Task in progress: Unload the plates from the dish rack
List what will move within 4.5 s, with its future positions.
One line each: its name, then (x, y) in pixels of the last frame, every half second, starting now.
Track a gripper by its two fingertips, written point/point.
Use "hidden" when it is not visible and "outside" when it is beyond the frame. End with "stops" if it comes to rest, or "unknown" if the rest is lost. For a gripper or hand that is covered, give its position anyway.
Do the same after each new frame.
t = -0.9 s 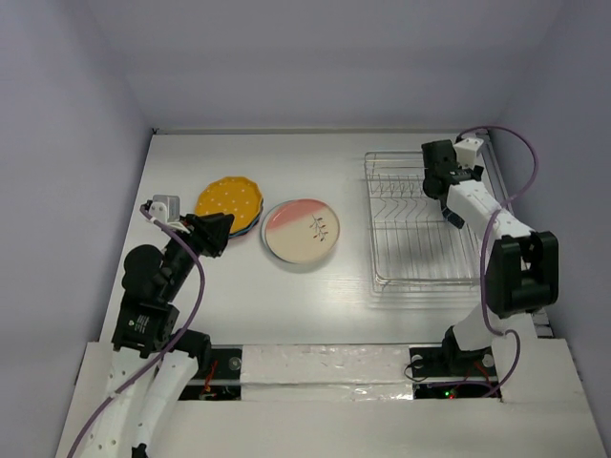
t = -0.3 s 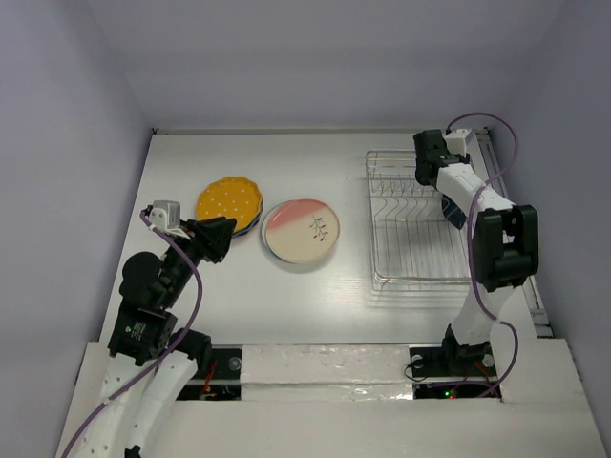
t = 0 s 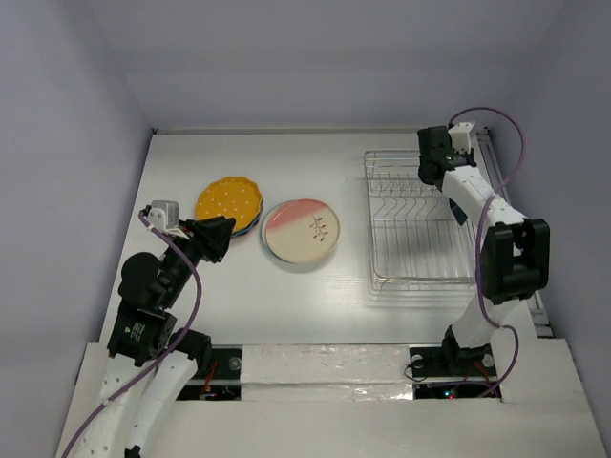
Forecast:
dark blue leaf-shaped plate: (453, 197) (452, 176) (422, 157) (283, 232) (258, 290) (257, 290) (260, 288) stops
wire dish rack: (425, 218) (409, 216) stops
left gripper: (236, 219)/(224, 217) (236, 219)/(224, 217) (235, 218)/(223, 215) (229, 215)/(218, 213) (225, 213)/(213, 211) (225, 213)/(213, 211) (227, 213)/(213, 211) (232, 213)/(209, 212) (236, 211)/(207, 210) (239, 210)/(206, 209)
right gripper: (442, 190)/(452, 186) (444, 175)/(453, 172) (434, 164)/(440, 168) (306, 220)/(310, 227) (275, 274)/(280, 280) (273, 275)/(278, 281) (275, 268)/(283, 283) (281, 250)/(290, 276) (366, 221)/(369, 253) (417, 204)/(416, 239)

